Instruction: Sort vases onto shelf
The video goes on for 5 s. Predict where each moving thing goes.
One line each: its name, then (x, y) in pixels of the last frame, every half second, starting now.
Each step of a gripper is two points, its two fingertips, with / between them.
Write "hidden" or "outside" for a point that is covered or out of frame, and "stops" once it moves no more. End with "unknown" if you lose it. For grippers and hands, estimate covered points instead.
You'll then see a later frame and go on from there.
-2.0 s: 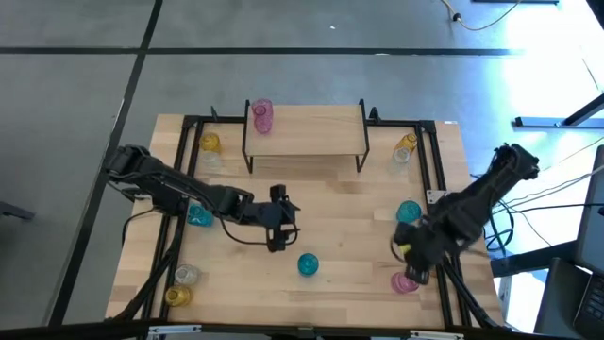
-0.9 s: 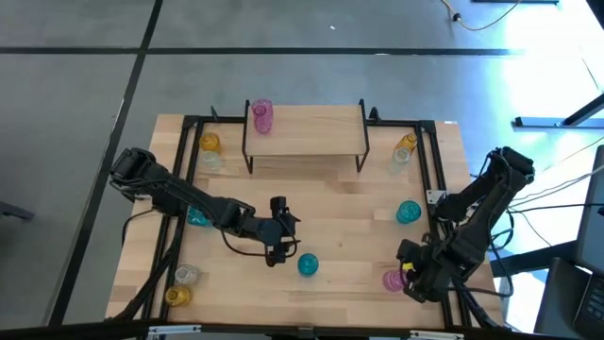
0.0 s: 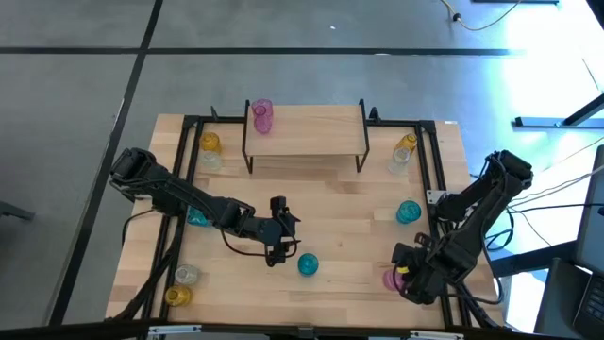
pink glass vase: (394, 280) (395, 278) (373, 254) (348, 222) (340, 206) (337, 210) (339, 214) stops
robot's left gripper: (300, 221)/(300, 240) (300, 221)/(300, 240) (299, 225)/(299, 243) (295, 224)/(295, 242) (298, 221)/(297, 239) (300, 218)/(299, 236) (300, 218)/(299, 236) (315, 206)/(316, 224) (335, 201)/(336, 217) (341, 198)/(342, 214) (345, 203)/(346, 219)
robot's right gripper: (402, 274)/(405, 266) (403, 269)/(403, 268) (390, 257)/(390, 257) (359, 219)/(359, 219) (349, 202)/(349, 202) (346, 205)/(346, 204) (343, 209)/(343, 200) (354, 197)/(354, 188) (362, 178)/(363, 168) (349, 185)/(348, 175) (347, 185)/(347, 174)

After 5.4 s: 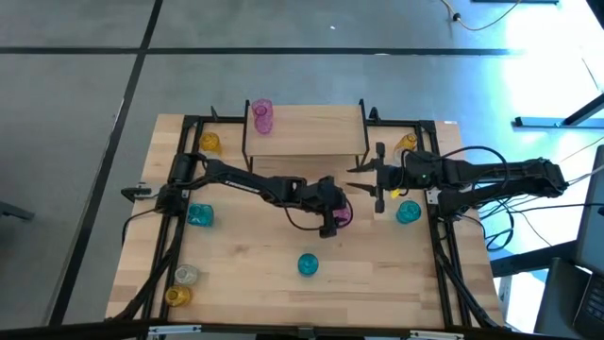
pink glass vase: (341, 214) (339, 216) (329, 216) (304, 200) (286, 177) (267, 154) (259, 143) stops
robot's left gripper: (345, 203)/(346, 219) (345, 208)/(346, 216) (336, 209)/(336, 218) (310, 192)/(311, 201) (282, 156)/(284, 166) (261, 131)/(266, 138) (258, 126)/(263, 133) (256, 123)/(263, 131) (258, 120)/(265, 130) (265, 134)/(270, 146) (262, 159)/(266, 171)

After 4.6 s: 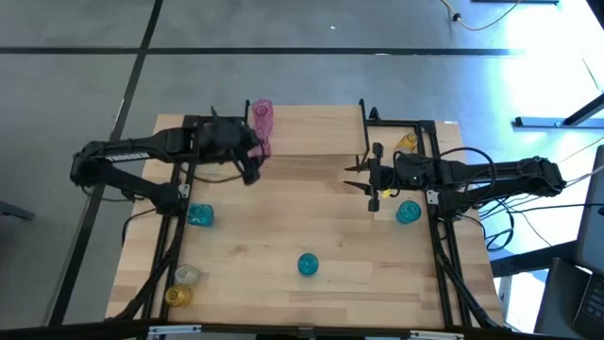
square teal glass vase: (200, 214) (200, 214) (200, 214) (200, 214) (200, 214) hidden hidden hidden hidden hidden (249, 221)
robot's left gripper: (265, 143)/(269, 155) (261, 157)/(266, 169) (258, 147)/(264, 158) (261, 150)/(266, 161) (242, 165)/(247, 176) (220, 200)/(227, 209) (199, 209)/(208, 218) (196, 212)/(205, 221) (199, 213)/(206, 220) (205, 214)/(206, 216) (235, 213)/(236, 216)

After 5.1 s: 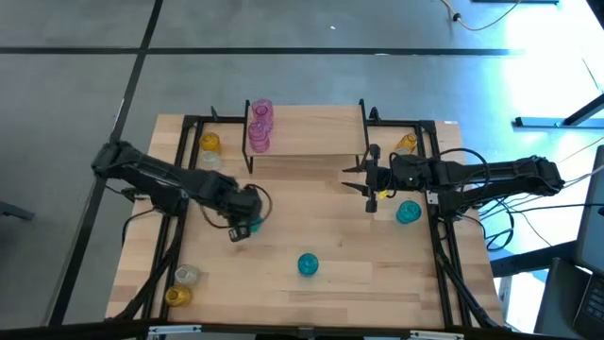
square teal glass vase: (249, 221) hidden hidden hidden hidden (286, 215) (286, 215) (286, 215) (286, 215) (288, 211) (300, 166)
robot's left gripper: (243, 213)/(244, 215) (280, 213)/(279, 216) (284, 216)/(283, 219) (284, 207)/(281, 215) (276, 215)/(273, 223) (268, 217)/(268, 226) (275, 217)/(275, 225) stops
robot's right gripper: (342, 182)/(343, 172) (341, 182)/(342, 172) (341, 182)/(342, 172) (341, 182)/(342, 172) (338, 193)/(339, 175) (313, 204)/(312, 184) (292, 216)/(291, 197) (284, 221)/(282, 203) (282, 217)/(281, 206) (284, 213)/(283, 202) (296, 168)/(298, 156)

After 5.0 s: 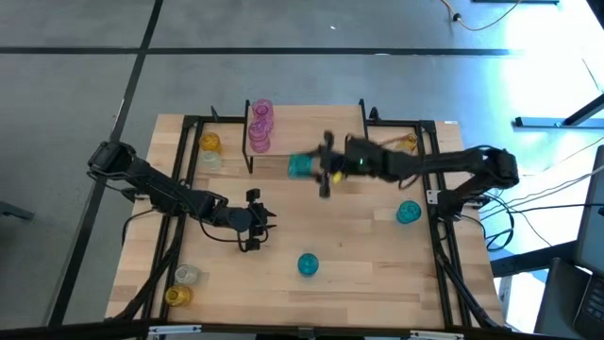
square teal glass vase: (300, 166) (296, 116) (284, 106) stops
robot's right gripper: (296, 168)/(298, 156) (294, 116)/(296, 104) (283, 102)/(283, 92) (283, 102)/(284, 92) (283, 103)/(283, 94) (283, 103)/(283, 94) (281, 105)/(282, 90) (284, 103)/(285, 88) (306, 152)/(301, 136) (323, 211)/(313, 196) (346, 233)/(341, 216)

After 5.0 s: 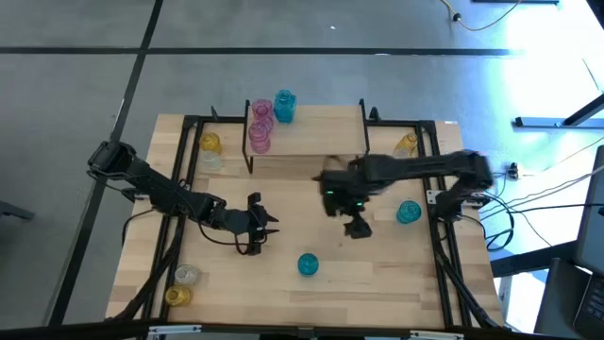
round teal glass vase: (408, 212) (408, 212) (408, 212) (408, 212) (407, 213) (398, 218) (379, 230) (364, 239) (367, 242) (369, 244) (371, 247)
robot's right gripper: (346, 233)/(341, 216) (393, 216)/(399, 199) (406, 214)/(415, 199) (408, 211)/(416, 200) (408, 213)/(414, 204) (406, 211)/(409, 205) (381, 207)/(382, 205) (372, 226)/(373, 216) (371, 244)/(368, 225) (373, 246)/(371, 228) (381, 264)/(375, 246)

